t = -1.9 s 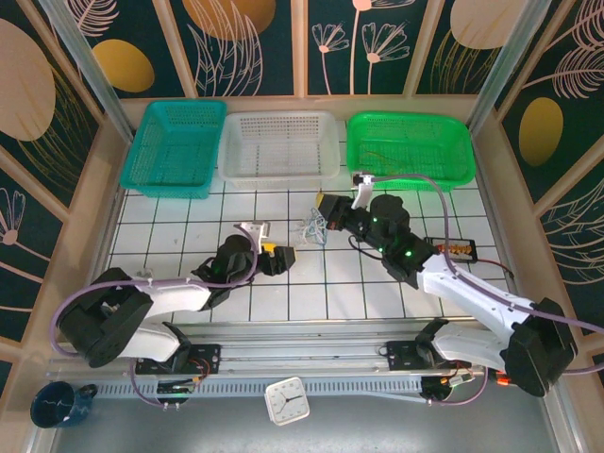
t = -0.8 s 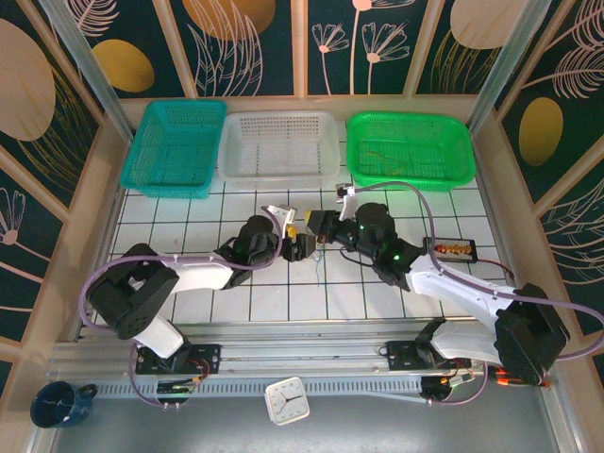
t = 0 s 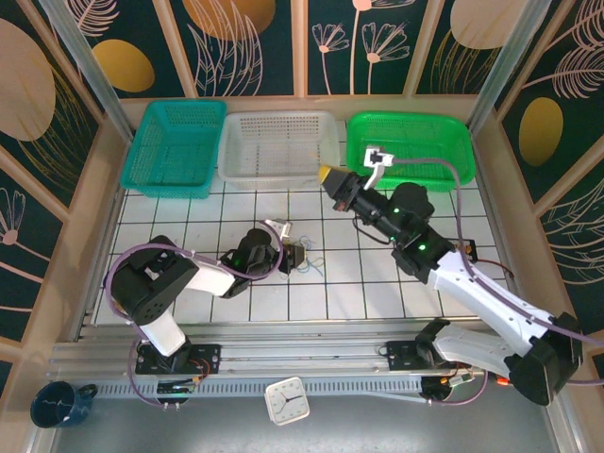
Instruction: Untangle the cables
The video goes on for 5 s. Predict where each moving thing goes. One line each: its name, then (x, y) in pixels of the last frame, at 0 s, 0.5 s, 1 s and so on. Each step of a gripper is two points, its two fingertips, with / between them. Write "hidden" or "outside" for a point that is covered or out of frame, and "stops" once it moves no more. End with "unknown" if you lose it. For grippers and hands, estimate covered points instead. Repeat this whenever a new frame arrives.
yellow cable: (293, 196) (350, 149) (385, 138) (412, 145) (422, 156) (421, 160) stops
robot's left gripper: (298, 247)/(304, 249) (295, 241)/(309, 245) (296, 219)/(320, 224) (303, 212)/(327, 217) (301, 214)/(325, 218) (286, 220)/(312, 219) (269, 227)/(293, 221) (267, 227)/(291, 221) (267, 221)/(292, 216) stops
robot's right gripper: (322, 169)/(322, 169) (371, 135)/(371, 135) (411, 121)/(411, 121) (428, 117)/(434, 124) (408, 126)/(416, 134) (355, 169)/(367, 174) (310, 231)/(324, 231) (308, 246)/(319, 246) (301, 240)/(311, 240) (307, 246)/(307, 246) (323, 245)/(323, 245)

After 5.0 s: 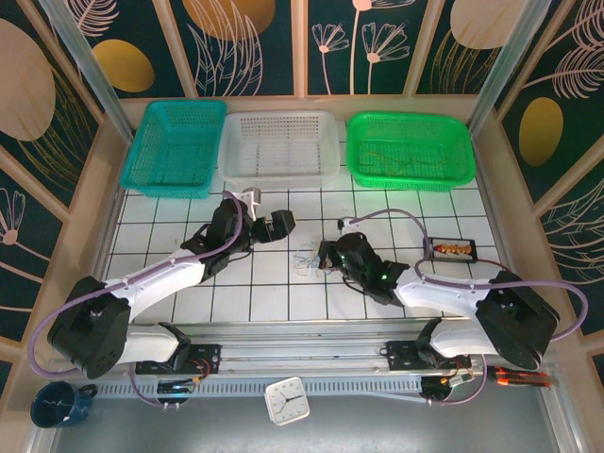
blue cable: (312, 261) (310, 258) (310, 255) (310, 255) (310, 255) (314, 257) (314, 259) (314, 257) (314, 252) (315, 251) (317, 246)
white cable: (305, 264) (302, 261) (302, 260) (302, 260) (302, 260) (303, 261) (303, 262) (306, 260) (311, 256) stops
robot's left gripper: (266, 222)/(291, 217) (266, 225)/(291, 220) (268, 225)/(293, 220) (271, 224)/(295, 219) (275, 227)/(297, 223) (298, 236)/(318, 238) (300, 240)/(316, 242) (313, 244)/(313, 244) (311, 238)/(311, 238) (310, 236)/(310, 236) (300, 238)/(314, 240)
robot's right gripper: (323, 245)/(323, 245) (301, 228)/(309, 228) (318, 243)/(327, 243) (317, 270)/(330, 270) (328, 253)/(340, 255) (344, 245)/(355, 250) (342, 249)/(353, 254) (342, 248)/(353, 254) (340, 241)/(353, 249) (336, 233)/(347, 243) (333, 218)/(333, 218)

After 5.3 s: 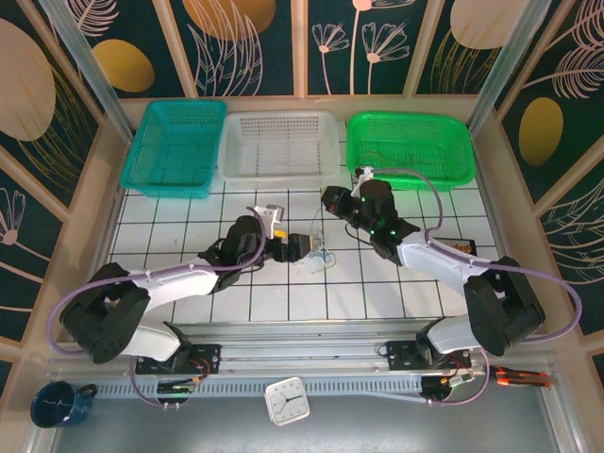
blue cable: (318, 239) (307, 231) (298, 222) (301, 205) (312, 192) (318, 205) (313, 212) (307, 217) (309, 217) (325, 204) (326, 201)
yellow cable: (318, 257) (310, 253) (304, 250) (304, 250) (306, 247) (314, 249) (309, 251) (306, 254) (305, 256) (306, 247) (306, 244)
blue cable: (318, 254) (308, 245) (299, 237) (301, 231) (312, 219) (319, 228) (316, 233) (312, 237) (313, 244) (315, 240) (316, 240)
white cable: (313, 251) (305, 246) (299, 241) (301, 237) (309, 230) (317, 236) (313, 240) (308, 244) stops
robot's left gripper: (286, 234)/(310, 239) (288, 229)/(312, 236) (298, 233)/(308, 237) (295, 245)/(304, 248) (292, 250)/(301, 253) (287, 238)/(305, 245) (293, 235)/(310, 245) (301, 233)/(312, 241) (304, 244)/(304, 244) (307, 232)/(307, 232) (298, 240)/(305, 244)
robot's right gripper: (323, 192)/(324, 192) (301, 190)/(301, 190) (294, 179)/(294, 179) (300, 145)/(300, 145) (318, 115)/(318, 115) (314, 150)/(314, 151) (303, 159)/(303, 159) (289, 168)/(289, 168) (298, 160)/(299, 160) (366, 130)/(366, 130) (346, 138)/(346, 138)

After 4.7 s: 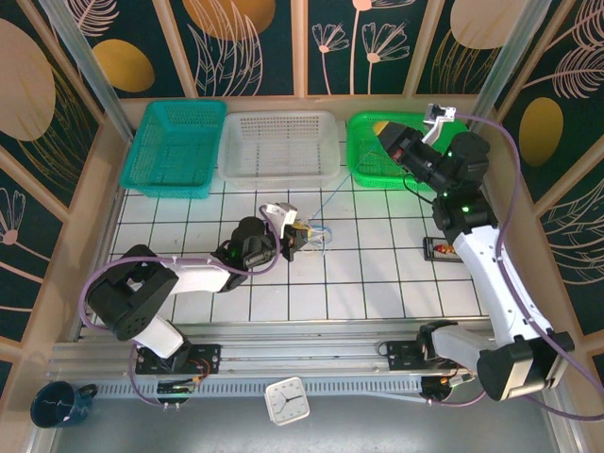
blue cable: (334, 196) (321, 205) (307, 213) (315, 202) (337, 179) (359, 156) (386, 136) (360, 112) (349, 49) (303, 115) (282, 156)
yellow cable: (307, 241) (306, 247) (304, 253) (302, 258) (298, 261) (294, 264) (293, 264) (291, 262) stops
blue cable: (316, 236) (317, 243) (317, 251) (314, 256) (310, 259) (306, 263) stops
white cable: (308, 240) (307, 247) (306, 254) (304, 259) (301, 263) (298, 266) (296, 267) stops
robot's left gripper: (308, 229)/(308, 229) (288, 247)/(304, 254) (279, 237)/(302, 250) (294, 222)/(310, 231) (295, 238)/(302, 241) (291, 245)/(299, 248) (288, 246)/(301, 252) (281, 226)/(307, 236) (247, 209)/(276, 210) (239, 208)/(269, 207) (236, 206)/(266, 204)
robot's right gripper: (377, 125)/(378, 125) (327, 146)/(327, 146) (307, 152)/(307, 152) (291, 149)/(291, 149) (317, 97)/(318, 97) (402, 50)/(402, 50) (430, 22)/(430, 23) (405, 19)/(405, 19) outside (333, 14)/(333, 15) (269, 116)/(274, 120)

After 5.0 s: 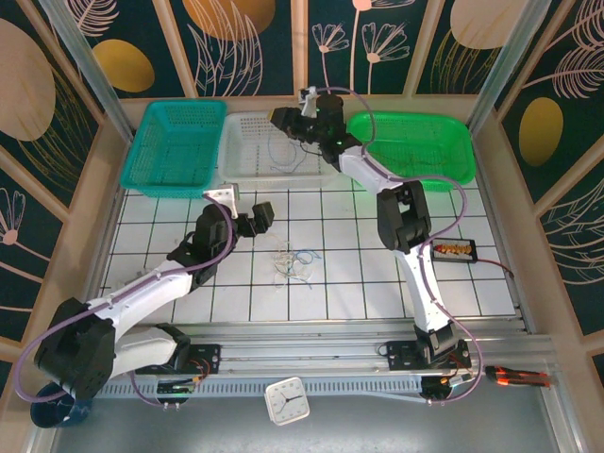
yellow cable: (288, 260) (288, 260) (288, 260) (288, 260) (288, 260) (288, 259) (286, 248) (284, 233) (285, 227) (277, 203) (313, 169)
blue cable: (302, 263) (302, 263) (302, 263) (302, 263) (302, 263) (302, 263) (299, 256) (294, 243) (295, 238) stops
white cable: (292, 267) (292, 267) (292, 267) (292, 267) (292, 267) (291, 267) (288, 258) (283, 245) (282, 241) stops
robot's left gripper: (236, 206)/(266, 204) (234, 204)/(264, 200) (233, 211)/(261, 205) (224, 217)/(250, 207) (223, 217)/(249, 207) (223, 218)/(249, 208) (228, 222)/(253, 214) (246, 228)/(269, 223) (266, 225)/(288, 224) stops
robot's right gripper: (269, 116)/(274, 119) (278, 118)/(294, 122) (286, 154)/(301, 155) (273, 225)/(289, 217) (271, 242)/(285, 232) (271, 233)/(271, 233) (277, 205)/(277, 205) (282, 190)/(282, 190) (280, 186)/(280, 185) (283, 166)/(284, 166) (333, 132)/(333, 132)

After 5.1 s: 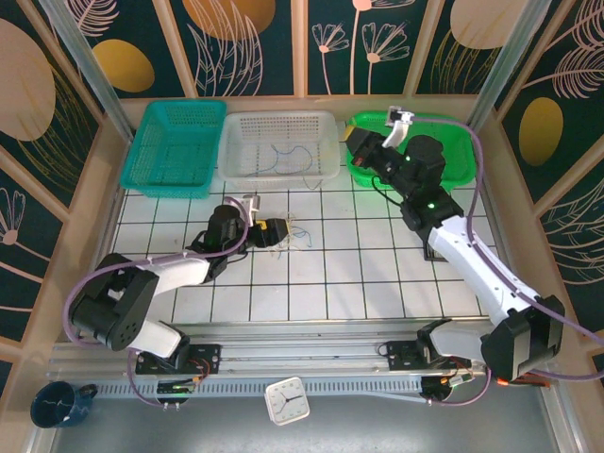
yellow cable: (323, 162) (370, 142) (397, 136) (402, 143) (401, 153) stops
blue cable: (295, 237) (295, 237) (295, 237) (295, 237) (295, 237) (295, 237) (295, 237) (295, 236) (295, 232) (298, 218) (303, 204)
robot's left gripper: (269, 224)/(287, 223) (266, 218)/(289, 217) (265, 206)/(289, 205) (263, 193)/(288, 191) (260, 200)/(285, 198) (258, 212)/(282, 208) (257, 210)/(282, 207) (257, 210)/(281, 207) (257, 212)/(281, 209) (257, 220)/(282, 217) (260, 224)/(284, 222)
robot's right gripper: (347, 129)/(348, 129) (402, 122)/(402, 122) (426, 119)/(426, 120) (412, 120)/(421, 131) (361, 144)/(372, 150) (316, 221)/(330, 220) (306, 245)/(318, 242) (308, 242)/(312, 241) (313, 229)/(313, 229) (319, 209)/(319, 209) (317, 191)/(317, 191)

